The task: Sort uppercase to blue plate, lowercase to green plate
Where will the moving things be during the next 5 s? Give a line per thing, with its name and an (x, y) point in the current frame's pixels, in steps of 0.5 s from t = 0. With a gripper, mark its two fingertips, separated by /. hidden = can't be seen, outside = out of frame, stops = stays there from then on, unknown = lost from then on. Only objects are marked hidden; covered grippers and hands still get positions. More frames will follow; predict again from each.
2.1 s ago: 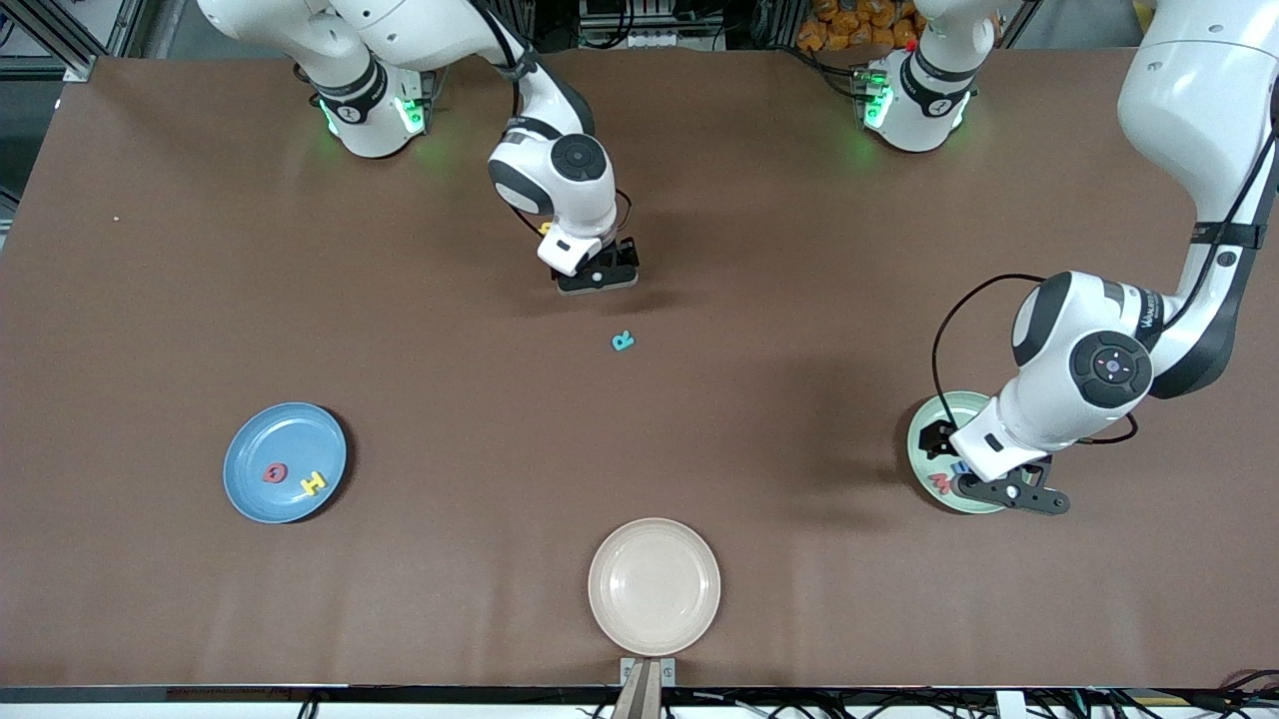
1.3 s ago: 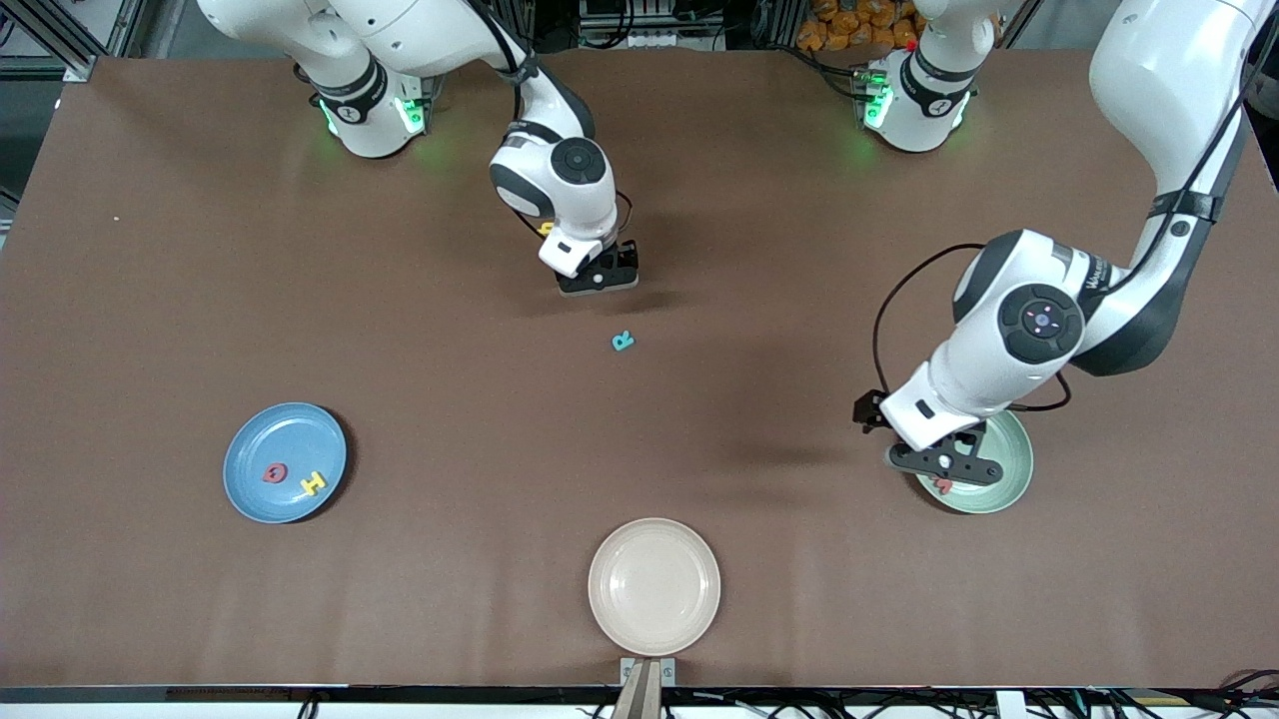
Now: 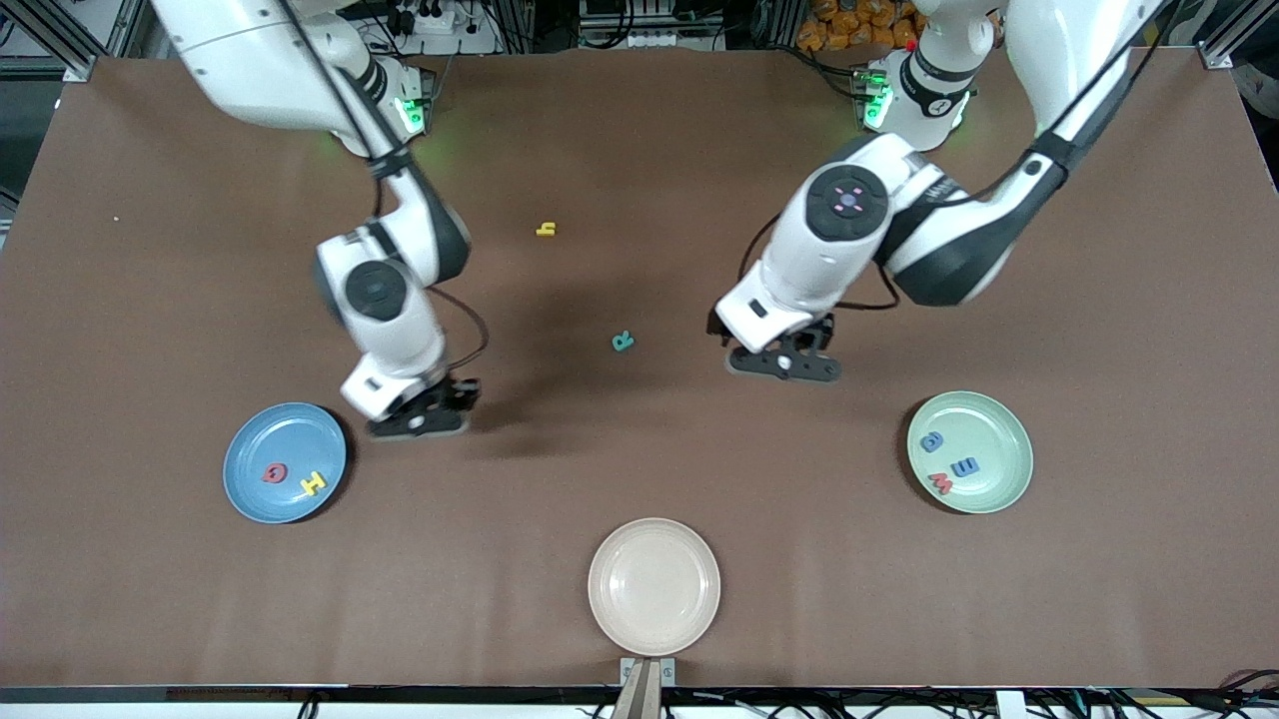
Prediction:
robot's left gripper: (724, 340)/(787, 348) (638, 273)/(694, 290) (595, 229)/(623, 269) (563, 202)/(570, 243) (558, 204)/(560, 245) (550, 206)/(551, 247) (545, 205)/(545, 246) (546, 212)/(546, 250) stops
robot's right gripper: (428, 418)/(453, 416) (275, 462)/(303, 456) (246, 474)/(299, 461) (245, 473)/(307, 457) (247, 469)/(308, 454) (246, 464)/(307, 450) (247, 462)/(308, 448) (247, 462)/(308, 448) (246, 460)/(307, 448) (236, 458)/(297, 448) (221, 457)/(283, 448)

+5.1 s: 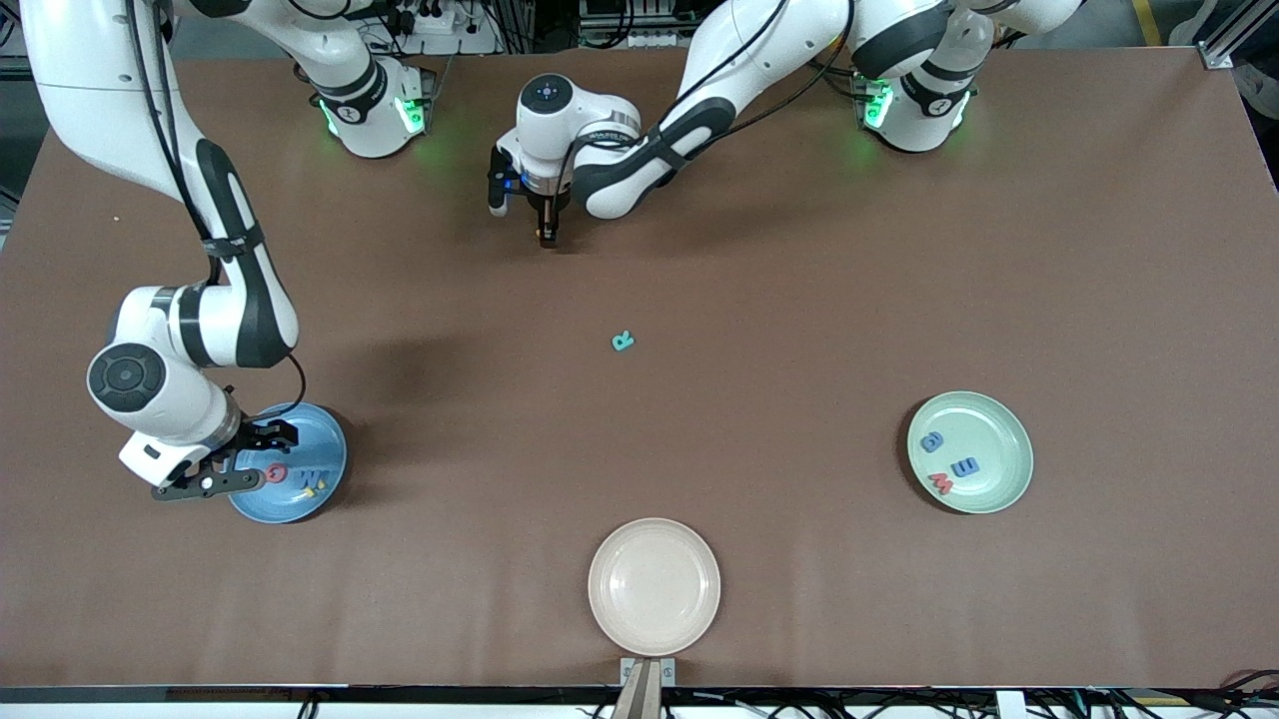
yellow letter h: (546, 228) (553, 245) (584, 273) (691, 325) (809, 379) hidden hidden hidden (967, 445) stops
robot's left gripper: (546, 222)/(546, 243) (545, 230)/(545, 241) (576, 259)/(581, 271) (681, 313)/(692, 325) (832, 388)/(848, 397) (943, 426)/(959, 431) (949, 437)/(964, 442) (957, 449)/(1013, 465) (980, 431)/(1061, 452) (991, 390)/(1075, 408) (1008, 360)/(1095, 373)
robot's right gripper: (221, 457)/(283, 448) (222, 456)/(283, 448) (230, 456)/(291, 449) (354, 437)/(410, 439) (465, 397)/(516, 413) (572, 353)/(614, 382) (595, 341)/(621, 382) (606, 335)/(630, 377) (610, 325)/(635, 365) stops

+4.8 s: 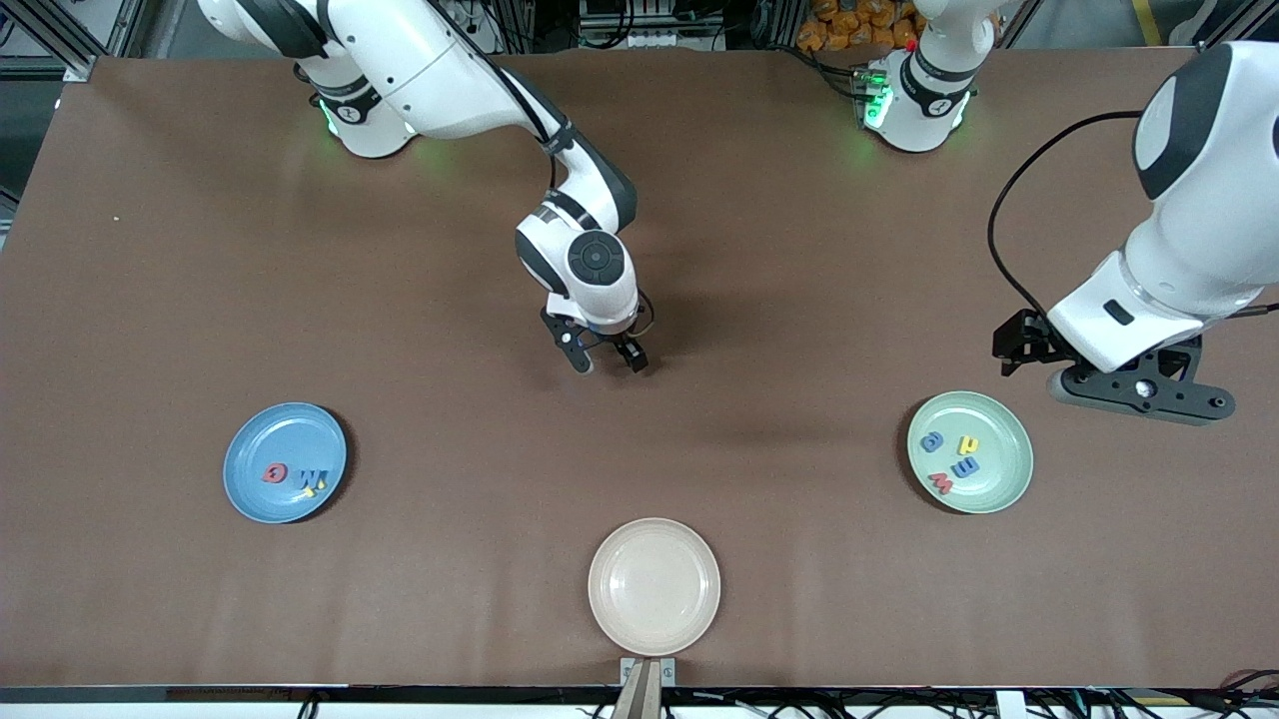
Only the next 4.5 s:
robot's left gripper: (1006, 371)/(1093, 386) (1004, 345)/(1090, 358) (1012, 340)/(1099, 351) (1047, 328)/(1135, 335) (1053, 319)/(1142, 326) (1059, 297)/(1152, 302) (1078, 263)/(1178, 265) (1093, 247)/(1185, 250) stops
robot's right gripper: (603, 321)/(630, 360) (605, 322)/(631, 360) (617, 338)/(627, 353) (604, 351)/(613, 363) (473, 417)/(486, 428) (300, 460)/(317, 466) (204, 458)/(245, 465) (201, 426)/(263, 435) (148, 365)/(212, 370) (72, 295)/(149, 294)

